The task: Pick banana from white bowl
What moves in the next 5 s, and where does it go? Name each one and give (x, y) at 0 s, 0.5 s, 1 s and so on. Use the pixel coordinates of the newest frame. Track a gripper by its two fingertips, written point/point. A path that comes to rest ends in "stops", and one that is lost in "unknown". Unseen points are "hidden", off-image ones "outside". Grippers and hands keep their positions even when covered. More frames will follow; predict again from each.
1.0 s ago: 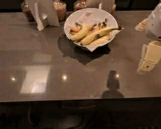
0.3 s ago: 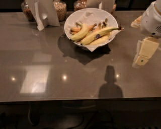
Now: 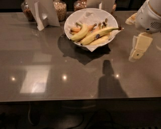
robot gripper with beige fingers: (132, 60)/(127, 22) (126, 50)/(119, 16) (118, 43)/(111, 10) (110, 40)/(105, 10) (108, 39)/(104, 14) (103, 36)/(100, 22) (101, 36)/(99, 25) (101, 36)/(98, 25) (101, 37)/(98, 26) (102, 38)/(99, 27) (102, 37)/(100, 29)

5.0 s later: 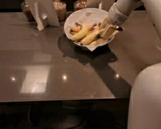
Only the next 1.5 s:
long yellow banana with blue sticker: (99, 35) (98, 35) (98, 35) (100, 32)
robot gripper with beige fingers: (102, 37)/(100, 29) (102, 38)/(101, 30) (103, 37)/(101, 29) (105, 34)/(103, 26)

